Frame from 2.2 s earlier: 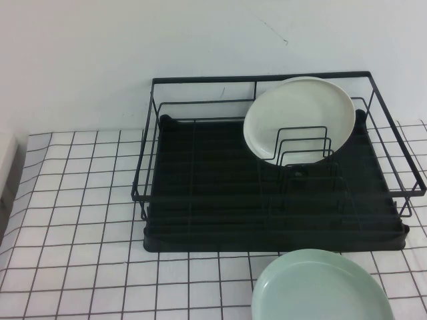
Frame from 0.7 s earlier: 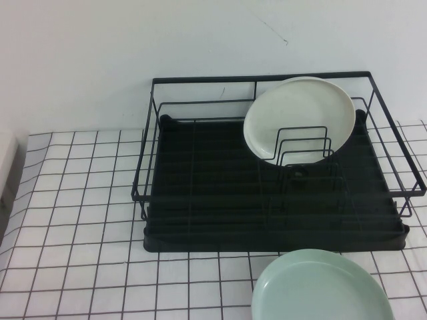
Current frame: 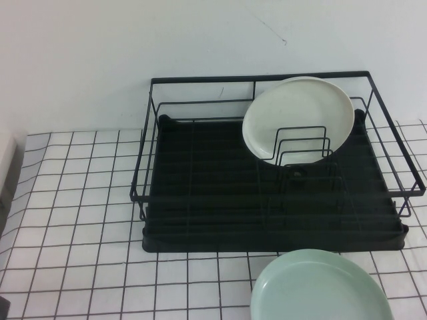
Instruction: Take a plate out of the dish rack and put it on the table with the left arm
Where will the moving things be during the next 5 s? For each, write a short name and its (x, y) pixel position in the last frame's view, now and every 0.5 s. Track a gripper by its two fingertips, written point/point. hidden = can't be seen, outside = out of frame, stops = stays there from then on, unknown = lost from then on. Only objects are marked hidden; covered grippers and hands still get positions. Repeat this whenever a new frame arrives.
robot's left gripper: outside (67, 241)/(67, 241) (139, 134)/(139, 134) (195, 89)/(195, 89) (257, 86)/(257, 86) (249, 79)/(261, 96) (262, 87)/(274, 102) (258, 81)/(271, 96) (259, 94)/(270, 106) (260, 92)/(272, 104) (264, 95)/(268, 100)

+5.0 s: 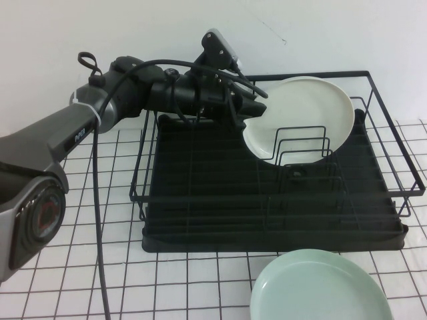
white plate: (299, 121) (298, 96) (305, 94) (333, 216) (337, 260) (334, 277) (330, 295) (328, 299) (326, 303) (324, 307) (324, 307)
robot's left gripper: (264, 95)/(268, 100) (261, 72)/(265, 76) (266, 24)/(267, 25) (298, 116)/(298, 116) (328, 232)/(328, 232) (317, 233)/(317, 233) (311, 234)/(311, 234) (305, 237)/(305, 237) (292, 225)/(316, 249) (311, 203)/(313, 204) (277, 173)/(278, 173)

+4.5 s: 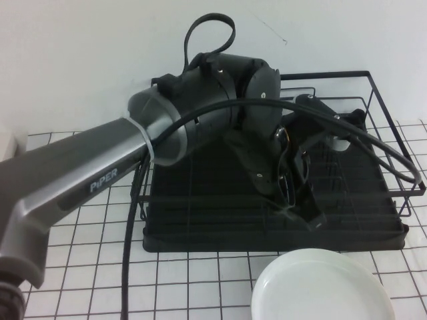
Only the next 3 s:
robot's left gripper: (311, 203)/(313, 204) (277, 173)/(278, 173) (153, 274)/(153, 275) (98, 319)/(98, 319) (5, 291)/(5, 291) (10, 316)/(11, 316) (11, 317)/(11, 317)

